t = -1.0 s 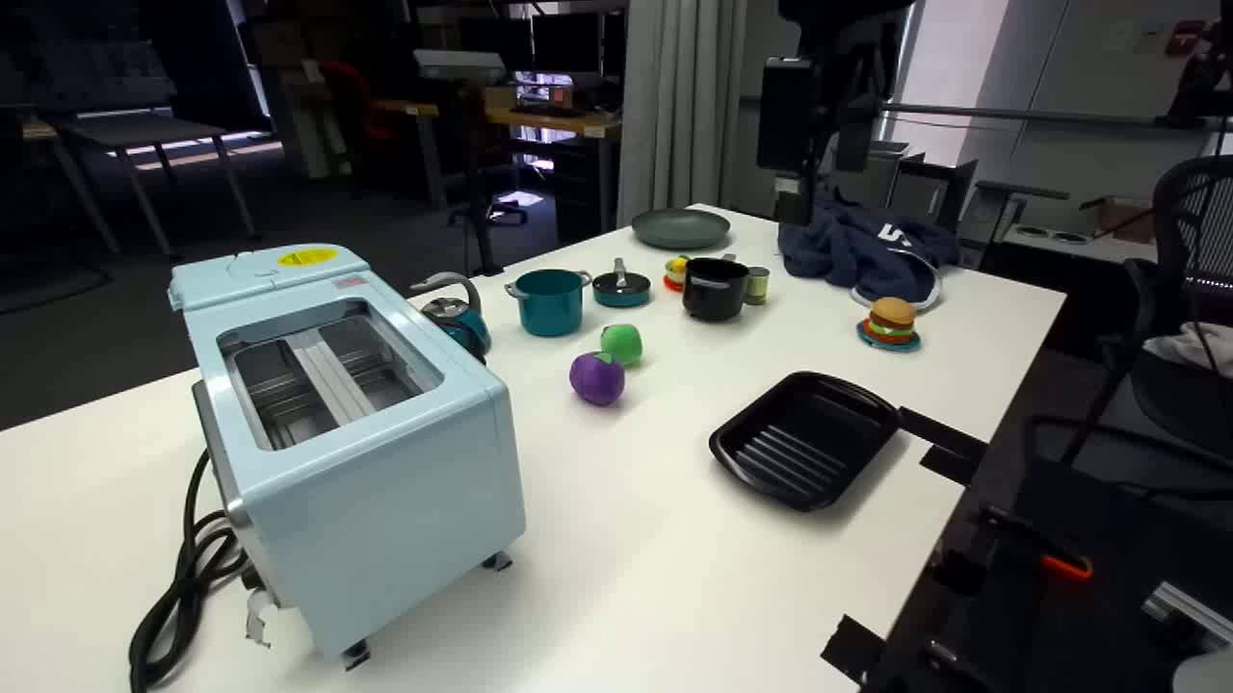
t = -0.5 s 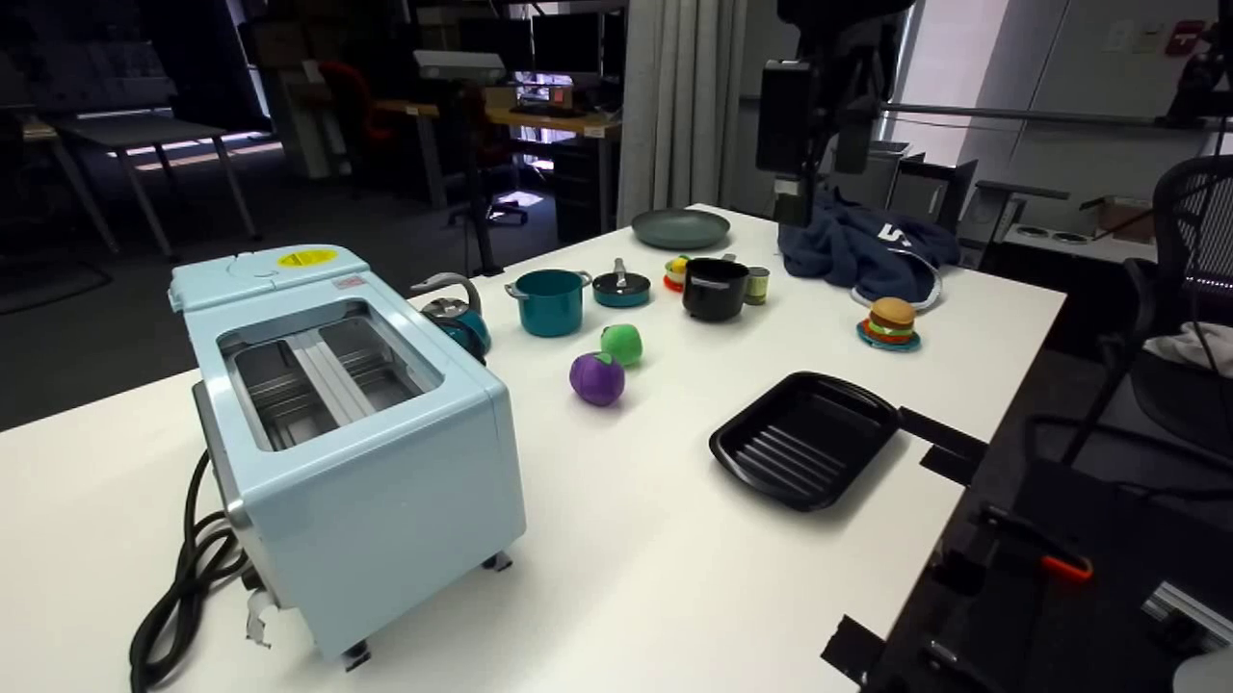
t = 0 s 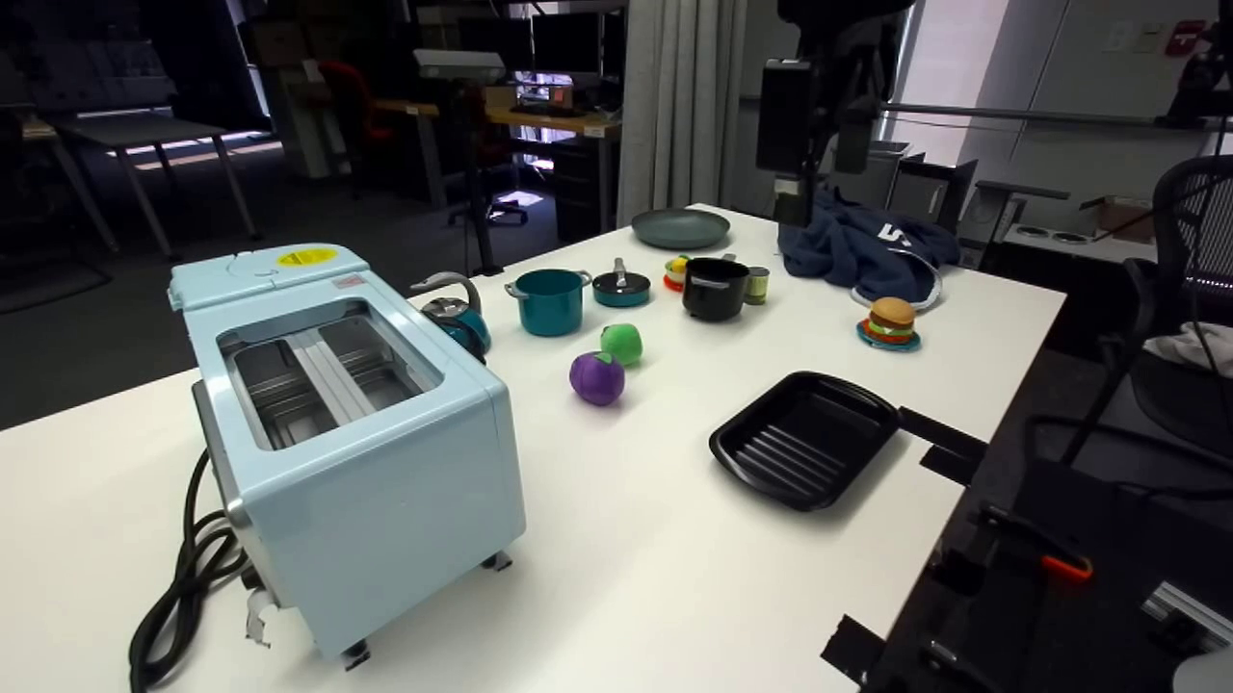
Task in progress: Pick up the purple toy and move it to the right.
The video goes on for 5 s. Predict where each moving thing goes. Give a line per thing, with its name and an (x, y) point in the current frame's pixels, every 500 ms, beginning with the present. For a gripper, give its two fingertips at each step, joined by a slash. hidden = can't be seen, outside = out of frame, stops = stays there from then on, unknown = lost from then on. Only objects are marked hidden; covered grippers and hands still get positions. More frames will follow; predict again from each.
purple plush toy: (597, 379) (597, 379) (597, 379) (597, 379) (597, 379) (597, 379) (597, 379) (597, 379) (597, 379) (598, 377) (609, 343)
robot gripper: (799, 223)/(850, 171) (736, 232)/(793, 183) (691, 233)/(754, 189) (698, 207)/(759, 169) (677, 208)/(737, 171) (634, 232)/(688, 199) (614, 283)/(661, 250) (601, 331)/(644, 296) (595, 355)/(636, 319) (590, 372)/(631, 341) (599, 346)/(638, 321)

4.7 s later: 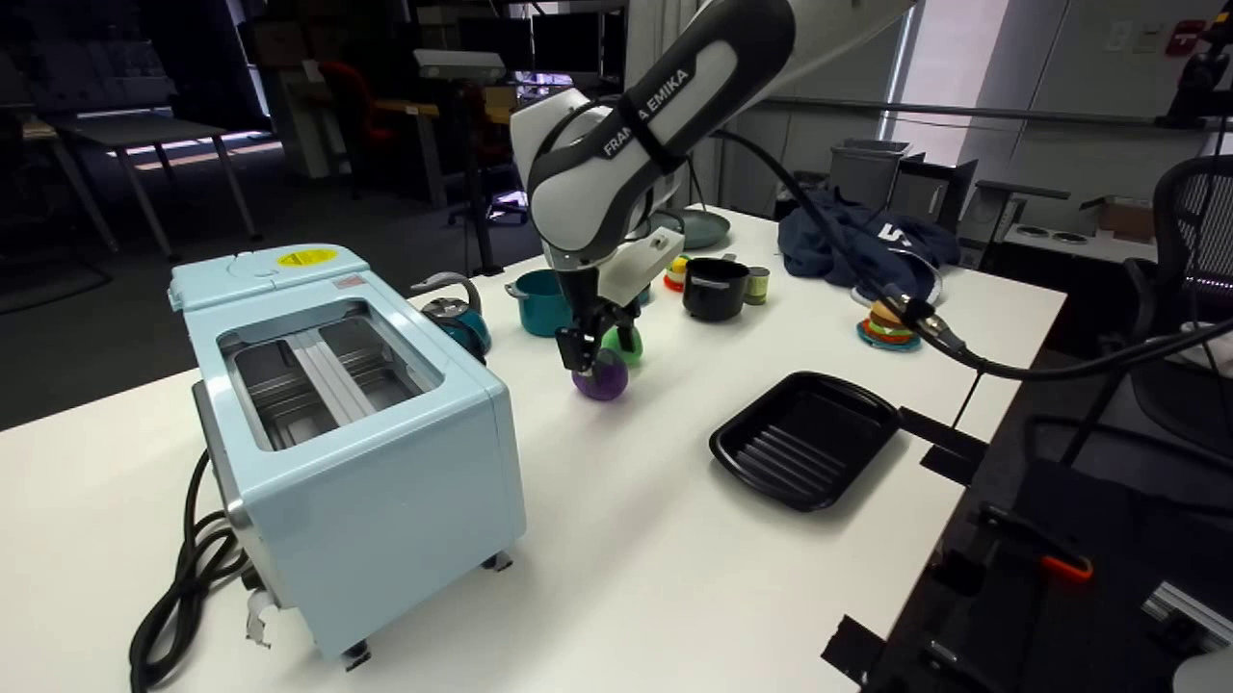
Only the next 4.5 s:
purple plush toy: (599, 375) (618, 316) (638, 256) (659, 208) (690, 209) (720, 210) (737, 222) (720, 241) (694, 252) (654, 283)
robot gripper: (588, 379)/(630, 352) (608, 317)/(644, 294) (629, 255)/(659, 235) (651, 206)/(676, 189) (682, 206)/(706, 190) (712, 206)/(736, 190) (730, 219)/(751, 205) (710, 239)/(732, 226) (683, 249)/(710, 237) (669, 251)/(714, 234)

